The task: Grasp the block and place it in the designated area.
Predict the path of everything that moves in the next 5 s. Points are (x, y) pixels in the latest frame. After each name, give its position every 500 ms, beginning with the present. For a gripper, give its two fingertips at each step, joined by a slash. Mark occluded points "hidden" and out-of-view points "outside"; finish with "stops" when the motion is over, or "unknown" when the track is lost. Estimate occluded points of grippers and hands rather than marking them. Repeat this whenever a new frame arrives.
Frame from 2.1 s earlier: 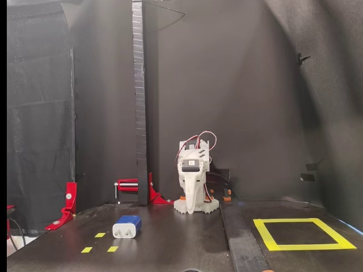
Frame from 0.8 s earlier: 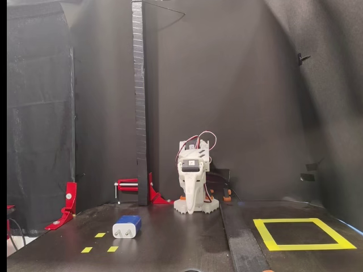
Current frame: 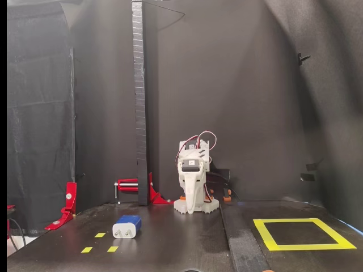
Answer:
gripper: (191, 214)/(191, 214) (189, 187)/(189, 187) (186, 157)/(186, 157) (159, 161)/(159, 161) (116, 161)/(116, 161) (105, 160)/(105, 160) (97, 151)/(97, 151) (100, 164)/(100, 164) (111, 175)/(111, 175) (123, 184)/(123, 184) (118, 185)/(118, 185)

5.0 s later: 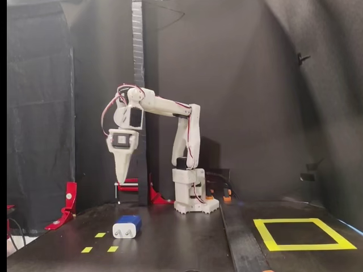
blue and white charger block: (127, 227) (127, 227) (127, 227) (127, 227) (127, 227) (127, 227) (127, 227) (128, 227) (127, 227) (126, 227) (126, 216)
gripper: (118, 185)/(118, 185) (118, 185)/(118, 185) (121, 185)/(121, 185) (116, 189)/(136, 190) (116, 191)/(144, 191) (114, 211)/(142, 211) (112, 223)/(140, 223) (114, 232)/(142, 232) (113, 237)/(137, 236) (114, 238)/(135, 237) (115, 228)/(136, 227)

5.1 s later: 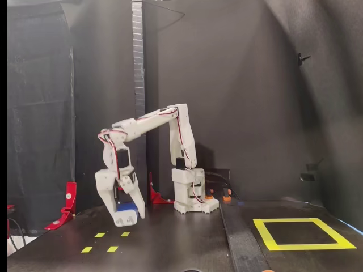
blue and white charger block: (126, 214) (124, 195) (123, 182) (132, 183) (160, 187) (213, 189) (257, 189) (279, 187) (288, 193) (294, 210) (296, 223)
gripper: (115, 224)/(136, 223) (111, 203)/(132, 202) (110, 190)/(132, 190) (116, 192)/(137, 192) (145, 197)/(169, 197) (202, 202)/(228, 202) (243, 200)/(268, 200) (268, 195)/(291, 194) (275, 198)/(298, 197) (282, 217)/(304, 218) (283, 231)/(305, 233)

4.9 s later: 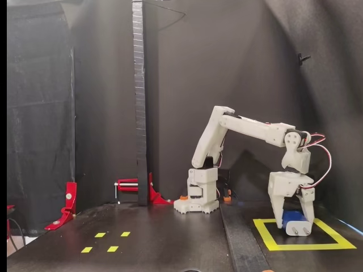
gripper: (283, 230)/(305, 232) (283, 233)/(305, 234) (280, 230)/(317, 233) (280, 220)/(318, 222) (274, 192)/(312, 190) (273, 188)/(310, 186) (274, 189)/(280, 189) (280, 188)/(280, 188) (279, 188)/(279, 188) (271, 191)/(271, 191) (221, 204)/(221, 204)

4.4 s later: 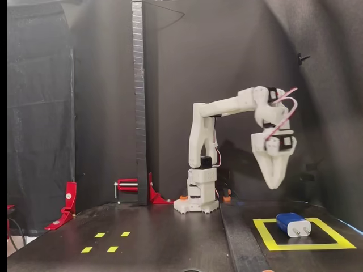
gripper: (275, 190)/(275, 190) (234, 202)/(234, 202) (192, 207)/(192, 207) (178, 191)/(178, 191) (171, 173)/(171, 173) (176, 170)/(176, 170) (181, 185)/(181, 185) (182, 198)/(182, 198) (191, 214)/(191, 214) (190, 214)/(190, 214) (188, 214)/(188, 214)

